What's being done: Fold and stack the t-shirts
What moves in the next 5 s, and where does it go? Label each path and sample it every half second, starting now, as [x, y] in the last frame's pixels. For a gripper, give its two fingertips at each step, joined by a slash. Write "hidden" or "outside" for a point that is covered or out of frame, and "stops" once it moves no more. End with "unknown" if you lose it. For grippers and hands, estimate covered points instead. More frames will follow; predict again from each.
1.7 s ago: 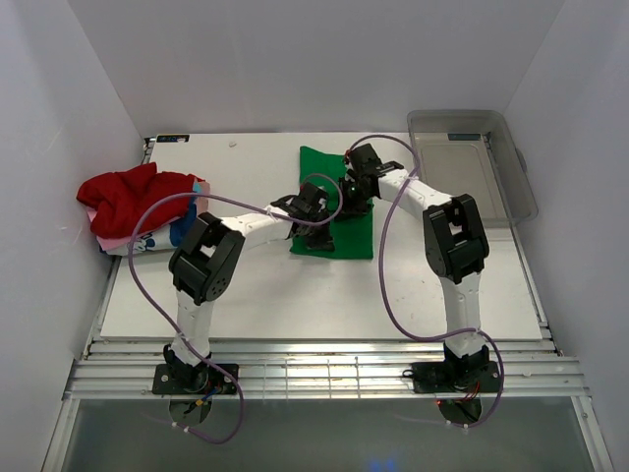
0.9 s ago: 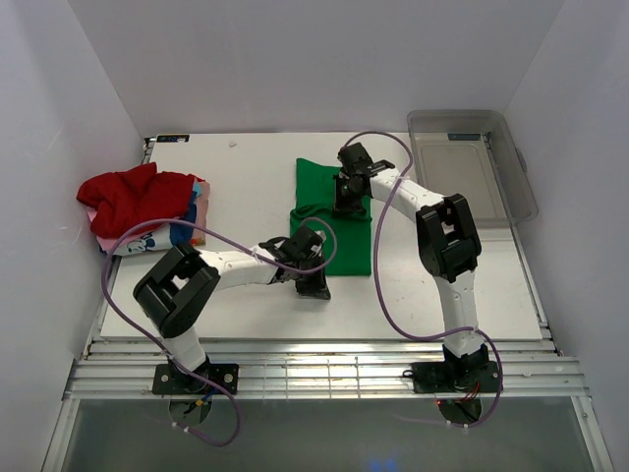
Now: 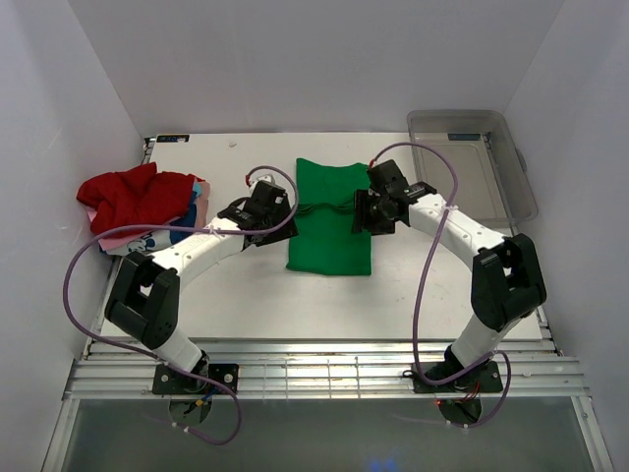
green t-shirt: [332, 219] [332, 219] [332, 224] [332, 238] [331, 252] [328, 264] [328, 244] [327, 223] [327, 203] [319, 250] [314, 267]
robot's left gripper: [274, 239]/[297, 232] [277, 259]/[299, 254] [281, 259]/[301, 254] [289, 261]/[300, 258] [295, 282]/[295, 282] [292, 307]/[292, 307] [285, 262]/[285, 262] [294, 228]/[294, 228] [293, 216]/[293, 216] [279, 286]/[279, 286] [271, 307]/[271, 307]
robot's right gripper: [353, 230]/[372, 231] [365, 265]/[383, 267] [362, 264]/[376, 266] [363, 270]/[368, 271] [366, 289]/[367, 289] [370, 310]/[371, 310] [360, 261]/[361, 261] [368, 228]/[369, 228] [364, 208]/[365, 208] [364, 288]/[365, 288] [360, 319]/[361, 319]

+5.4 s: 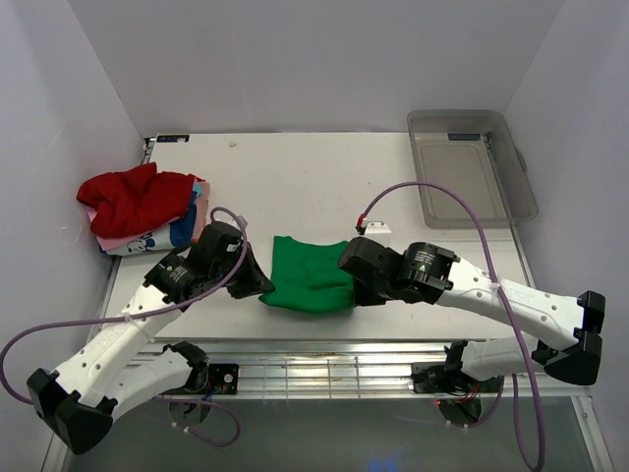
green t-shirt: [312, 275] [314, 274] [316, 274] [317, 268] [316, 257] [316, 255] [316, 255] [316, 255] [316, 255] [321, 258] [324, 260]
robot's left gripper: [273, 287]/[273, 287] [280, 279]/[280, 279] [281, 271]/[281, 271] [279, 265]/[279, 265] [281, 243]/[283, 242] [279, 212]/[293, 206] [263, 256]/[292, 246] [260, 258]/[288, 249] [272, 254]/[297, 245] [308, 258]/[331, 251] [323, 262]/[325, 261]
robot's right gripper: [354, 294]/[355, 294] [364, 276]/[365, 276] [362, 261]/[363, 261] [354, 243]/[355, 243] [355, 236]/[357, 236] [352, 212]/[360, 211] [343, 252]/[344, 252] [349, 267]/[350, 267] stops

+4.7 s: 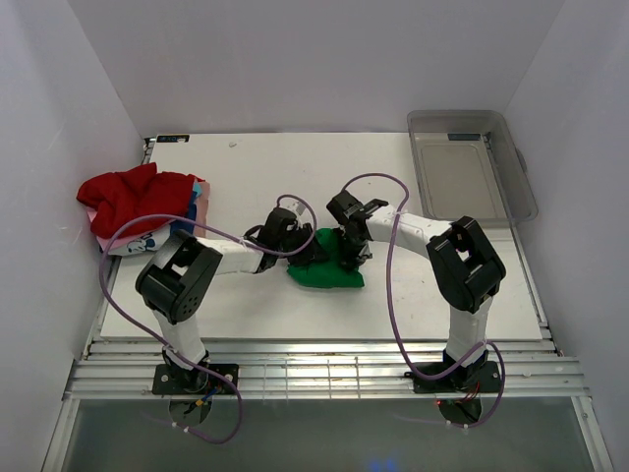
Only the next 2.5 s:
green t-shirt: [325, 260] [323, 261] [256, 211] [196, 171] [154, 183] [145, 190]
robot's left gripper: [320, 262]/[329, 259] [315, 262]/[318, 261] [250, 211]/[255, 210] [178, 166]/[184, 164] [128, 183]/[134, 180] [115, 199]/[119, 196]
robot's right gripper: [348, 268]/[348, 268] [347, 269]/[347, 268] [346, 263]/[351, 262] [350, 273]/[355, 272] [354, 268]/[359, 267] [360, 273]/[365, 272]

